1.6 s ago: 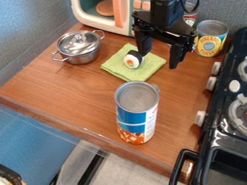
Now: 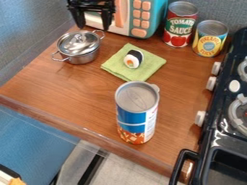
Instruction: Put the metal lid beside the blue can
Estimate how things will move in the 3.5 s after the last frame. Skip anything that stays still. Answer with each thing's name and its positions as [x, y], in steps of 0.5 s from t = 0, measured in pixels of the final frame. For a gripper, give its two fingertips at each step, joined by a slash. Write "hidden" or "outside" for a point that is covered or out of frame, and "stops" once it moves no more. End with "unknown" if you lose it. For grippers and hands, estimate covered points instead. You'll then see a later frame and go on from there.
round metal pot lid: [78, 43] [78, 43] [78, 43] [79, 38] [81, 30] [94, 67] [93, 87] [92, 98]
black robot gripper: [81, 28]/[106, 31] [69, 35]/[92, 36] [71, 41]/[86, 42] [74, 37]/[84, 36] [76, 28]/[86, 27] [89, 64]/[99, 66] [87, 84]/[96, 85] [78, 87]/[97, 90]

